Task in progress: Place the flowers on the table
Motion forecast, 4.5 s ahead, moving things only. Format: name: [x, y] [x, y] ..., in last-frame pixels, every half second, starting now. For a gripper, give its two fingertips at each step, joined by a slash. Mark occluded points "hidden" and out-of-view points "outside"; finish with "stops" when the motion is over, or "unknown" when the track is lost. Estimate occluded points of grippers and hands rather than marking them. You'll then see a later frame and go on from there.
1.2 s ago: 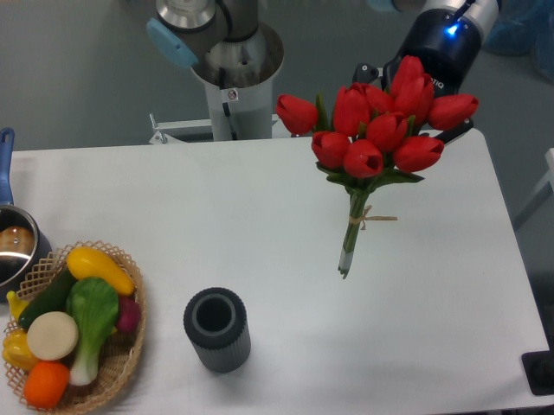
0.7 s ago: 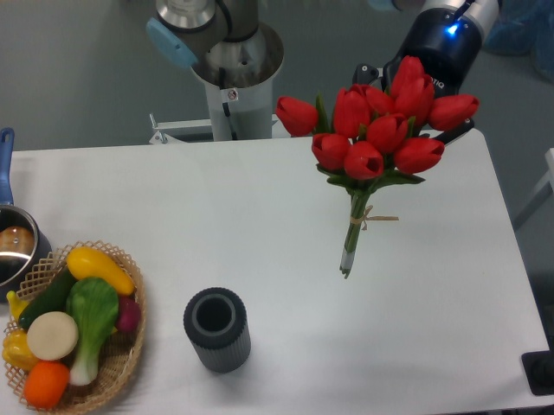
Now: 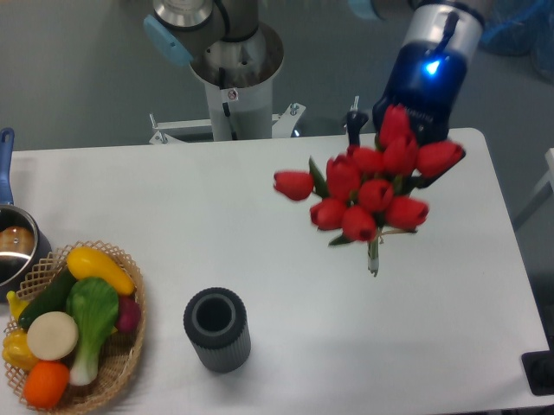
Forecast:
red tulip bouquet: [372, 185] [333, 246] [333, 255] [340, 257] [334, 272] [332, 279] [332, 283] [334, 286] stops
gripper: [389, 214]/[365, 205] [359, 261]/[338, 255] [364, 259]/[347, 253] [363, 257]/[349, 250] [352, 272]/[339, 264] [346, 279]/[333, 271] [347, 282]/[332, 272] [363, 293]/[331, 273] [390, 285]/[344, 264] [416, 259]/[357, 245]

